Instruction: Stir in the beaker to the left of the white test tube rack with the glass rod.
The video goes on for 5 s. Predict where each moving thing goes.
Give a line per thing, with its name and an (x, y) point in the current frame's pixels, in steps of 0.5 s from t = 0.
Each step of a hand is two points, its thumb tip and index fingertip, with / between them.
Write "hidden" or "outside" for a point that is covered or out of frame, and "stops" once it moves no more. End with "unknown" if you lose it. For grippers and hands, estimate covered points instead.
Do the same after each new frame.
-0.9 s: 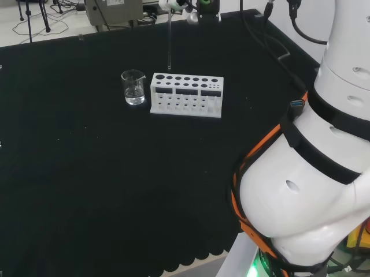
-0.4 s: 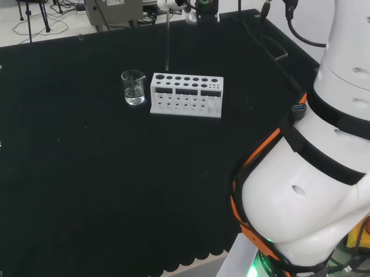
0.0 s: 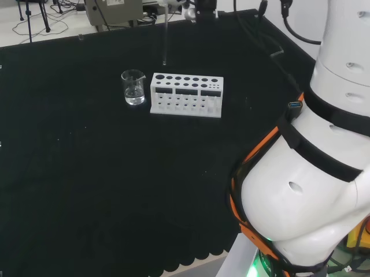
glass stirring rod: (165, 31) (142, 34) (134, 38) (135, 46) (136, 54) (136, 62) (132, 68) (126, 67) (134, 62) (133, 63) (129, 66)
white and black robot hand: (169, 2)/(163, 3) (145, 5)/(139, 6) (138, 8)/(131, 9) (138, 17)/(132, 18) (139, 25)/(133, 27) (138, 32)/(132, 35) (135, 38)/(128, 41) (128, 37)/(122, 41) (136, 32)/(130, 36) (135, 33)/(129, 37) (131, 36)/(124, 40)

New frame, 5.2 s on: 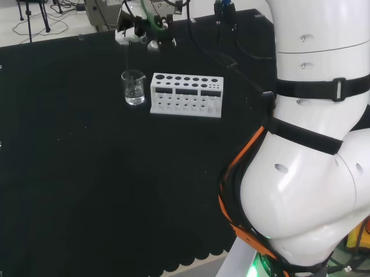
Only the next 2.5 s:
glass stirring rod: (127, 68) (139, 63) (137, 69) (137, 67) (137, 65) (138, 63)
white and black robot hand: (129, 38)/(123, 41) (142, 33)/(136, 36) (140, 39)/(134, 42) (140, 37)/(134, 40) (140, 35)/(134, 38) (140, 33)/(134, 36)

